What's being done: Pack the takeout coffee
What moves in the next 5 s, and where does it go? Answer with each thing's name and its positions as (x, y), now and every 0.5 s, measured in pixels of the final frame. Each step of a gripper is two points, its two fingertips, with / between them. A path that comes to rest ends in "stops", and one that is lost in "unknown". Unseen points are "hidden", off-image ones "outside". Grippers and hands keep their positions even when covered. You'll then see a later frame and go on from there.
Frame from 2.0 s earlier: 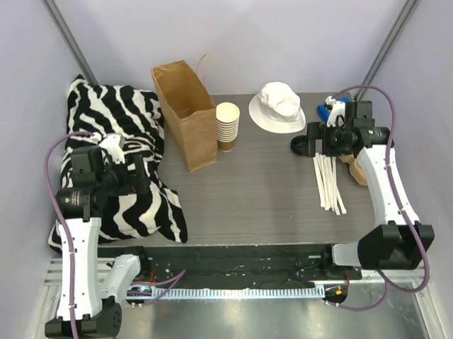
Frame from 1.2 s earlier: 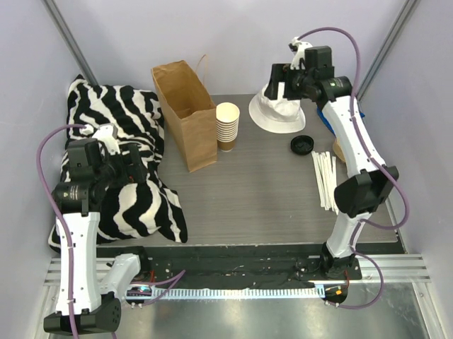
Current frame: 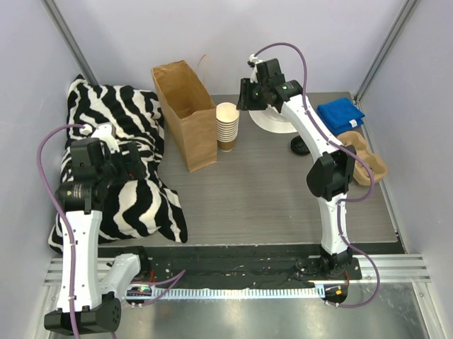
brown paper cup: (226, 117) (226, 117) (226, 117) (226, 108) (239, 106) (257, 117) (247, 160) (240, 184) (241, 190) (245, 193) (246, 193)
robot's left gripper: (116, 171)/(145, 166) (116, 172)/(144, 167) (116, 172)/(144, 167) (117, 173)/(145, 166) (118, 172)/(146, 166) (125, 170)/(151, 165) (135, 170)/(160, 167) (140, 173)/(164, 171) (141, 173)/(164, 172) (144, 173)/(166, 172) (147, 173)/(169, 172)
robot's right gripper: (237, 109)/(246, 108) (237, 110)/(239, 110) (237, 110)/(237, 110) (238, 102)/(238, 102) (248, 84)/(248, 84) (275, 119)/(275, 119) (265, 168)/(265, 168) (249, 173)/(249, 173) (251, 180)/(251, 180) (248, 185)/(260, 181) (277, 141)/(299, 136)

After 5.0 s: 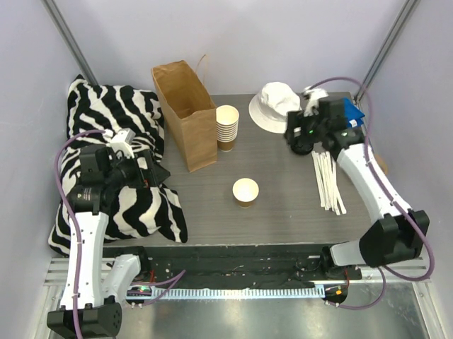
black cup lid: (302, 144) (302, 144) (302, 144) (302, 144) (304, 133) (294, 134) (268, 181) (262, 198) (260, 203) (258, 208) (255, 207)
robot's left gripper: (147, 173)/(169, 172) (149, 170)/(170, 168) (150, 169)/(170, 166) (151, 170)/(171, 167) (149, 170)/(170, 168) (149, 172)/(169, 190) (198, 176)/(201, 206) (247, 181)/(243, 212) (258, 191)/(253, 215) (253, 205)/(251, 213) (247, 196)/(248, 205)
robot's right gripper: (286, 136)/(307, 133) (313, 139)/(329, 144) (310, 138)/(322, 143) (310, 144)/(315, 146) (315, 137)/(315, 137) (298, 143)/(298, 143) (275, 180)/(275, 180) (265, 198)/(265, 198) (261, 206)/(261, 206) (259, 203)/(262, 203) (274, 173)/(290, 167)

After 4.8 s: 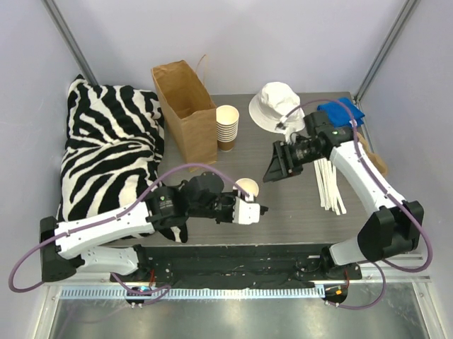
black cup lid: (255, 208) (256, 203) (256, 214) (259, 205) (259, 199) (257, 185) (255, 175) (256, 174) (256, 176) (255, 180) (252, 184)
robot's left gripper: (248, 204)/(247, 213) (250, 202)/(251, 209) (251, 212)/(252, 218) (254, 203)/(256, 209) (251, 187)/(257, 197) (238, 151)/(246, 164) (243, 162)/(248, 170) (247, 160)/(250, 165) (248, 165)/(249, 165) (246, 170)/(246, 171) (245, 166)/(246, 167)
robot's right gripper: (264, 180)/(272, 180) (279, 187)/(290, 170) (274, 210)/(278, 194) (269, 210)/(270, 200) (266, 201)/(266, 200) (261, 189)/(261, 189) (261, 176)/(261, 176) (261, 175)/(261, 175) (261, 176)/(261, 176) (261, 176)/(260, 178) (264, 168)/(273, 171)

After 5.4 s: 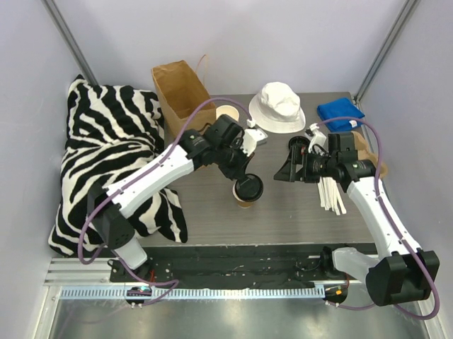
robot's right gripper: (275, 177)/(292, 178) (276, 183)/(289, 185) (275, 185)/(286, 186) (275, 185)/(285, 186) (274, 185)/(285, 186) (274, 185)/(284, 186) (274, 185)/(284, 186) (273, 186)/(284, 187) (273, 186)/(283, 187) (272, 186)/(283, 187) (270, 180)/(273, 181)

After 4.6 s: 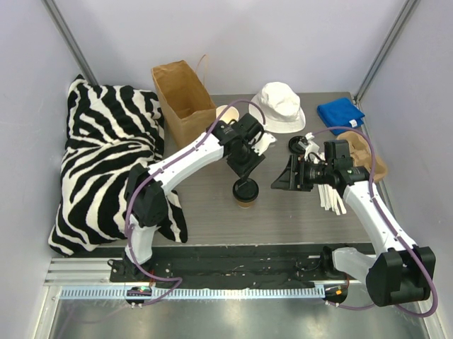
robot's left gripper: (241, 173)/(247, 179) (237, 180)/(238, 180) (242, 183)/(243, 183) (243, 189)/(243, 189) (243, 189)/(243, 190) (242, 189)/(243, 189) (243, 189)/(243, 190) (244, 188)/(244, 188) (241, 182)/(242, 182) stops
robot's right gripper: (272, 186)/(283, 187) (269, 179)/(272, 181) (256, 182)/(257, 183) (254, 183)/(255, 184) (251, 185)/(252, 185) (249, 189)/(250, 189) (252, 189)/(252, 190) (251, 186)/(252, 186) (248, 186)/(248, 186) stops

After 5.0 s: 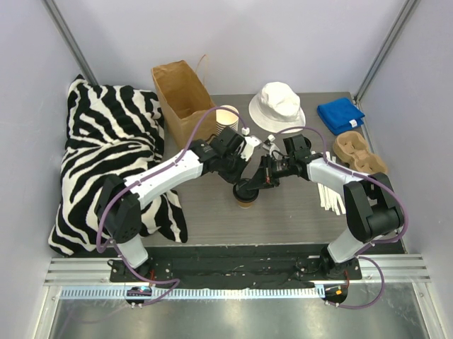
robot's left gripper: (238, 181)/(239, 181) (239, 182)/(239, 182) (239, 182)/(239, 182) (243, 175)/(243, 175) (238, 183)/(239, 183) (240, 184)/(241, 184) (237, 200)/(237, 200) (247, 188)/(247, 189) (251, 194)/(251, 195) (249, 176)/(254, 183) (224, 154)/(237, 169)
robot's right gripper: (248, 188)/(248, 188) (248, 188)/(248, 188) (248, 188)/(248, 188) (248, 188)/(248, 188) (248, 188)/(248, 188) (248, 188)/(248, 188) (248, 187)/(248, 188) (248, 188)/(248, 188) (248, 188)/(248, 188) (246, 182)/(247, 183) (245, 165)/(260, 164)

